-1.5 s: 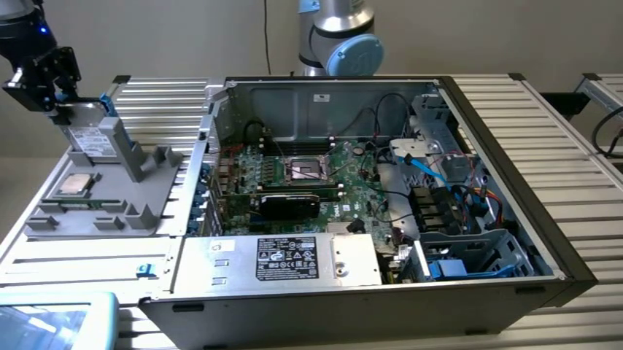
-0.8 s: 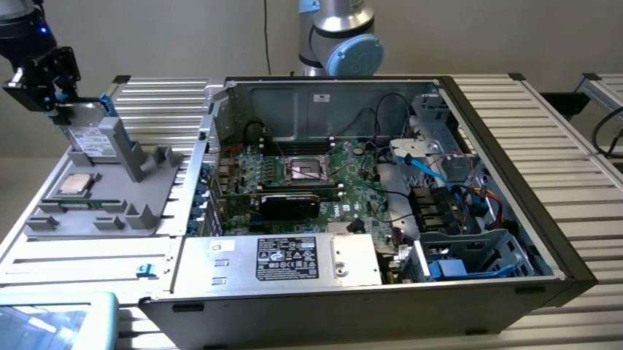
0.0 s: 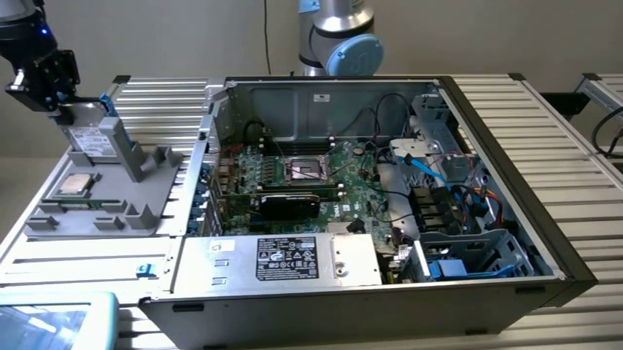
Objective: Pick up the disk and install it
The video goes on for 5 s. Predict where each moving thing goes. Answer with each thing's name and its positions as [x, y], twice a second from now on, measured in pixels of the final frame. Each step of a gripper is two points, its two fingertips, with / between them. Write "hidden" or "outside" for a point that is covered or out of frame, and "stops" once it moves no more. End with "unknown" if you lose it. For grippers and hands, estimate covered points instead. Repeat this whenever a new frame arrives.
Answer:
hard disk in blue caddy: [94, 132] [93, 130] [91, 127] [90, 125] [88, 121] [82, 111] [77, 102] [72, 92] [70, 82] [69, 71] [67, 60]
gripper: [80, 114]/[68, 128] [79, 118]/[71, 127] [79, 118]/[71, 127] [76, 113]/[68, 122] [72, 107]/[64, 116] [68, 99]/[59, 108] [62, 90]/[53, 99] [56, 80]/[46, 88] [49, 68]/[39, 77] [45, 56]/[34, 64] [48, 45]/[37, 53]

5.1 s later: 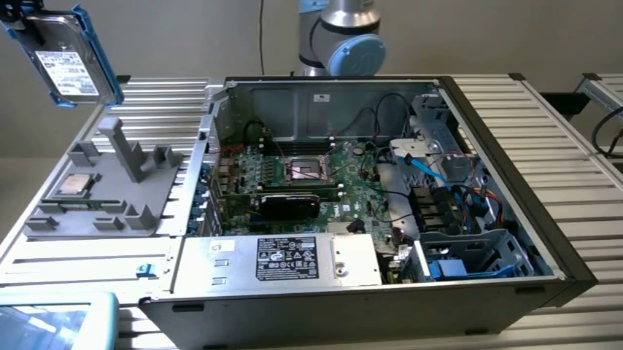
hard disk in blue caddy: [67, 58] [72, 49] [77, 39] [81, 38] [86, 37] [91, 36] [98, 36] [109, 38] [121, 39] [132, 40] [146, 41]
gripper: [49, 43]/[38, 51] [53, 32]/[42, 40] [57, 20]/[46, 28] [62, 12]/[51, 19] [63, 11]/[51, 18] [67, 12]/[56, 20] [75, 14]/[63, 22] [85, 14]/[73, 23] [97, 14]/[86, 23] [109, 14]/[98, 23] [122, 15]/[111, 23]

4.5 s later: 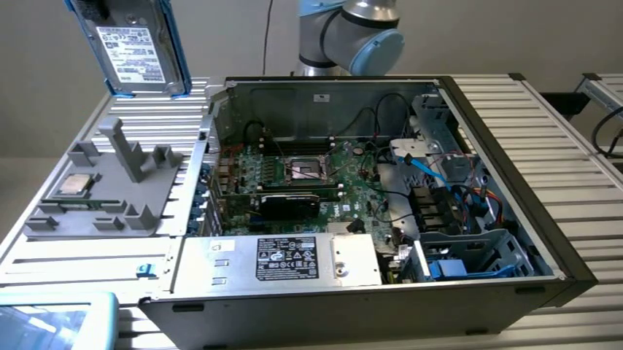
hard disk in blue caddy: [132, 40] [146, 41] [160, 43] [174, 44] [188, 45] [205, 47] [221, 49] [237, 51] [249, 53] [258, 56] [267, 59]
gripper: [109, 14]/[98, 23] [122, 15]/[111, 23] [135, 15]/[125, 24] [149, 15]/[140, 25] [163, 16]/[155, 25] [179, 16]/[172, 26] [197, 18]/[190, 28] [214, 19]/[209, 30] [226, 21]/[221, 32] [236, 23]/[232, 34] [243, 25]/[239, 37]

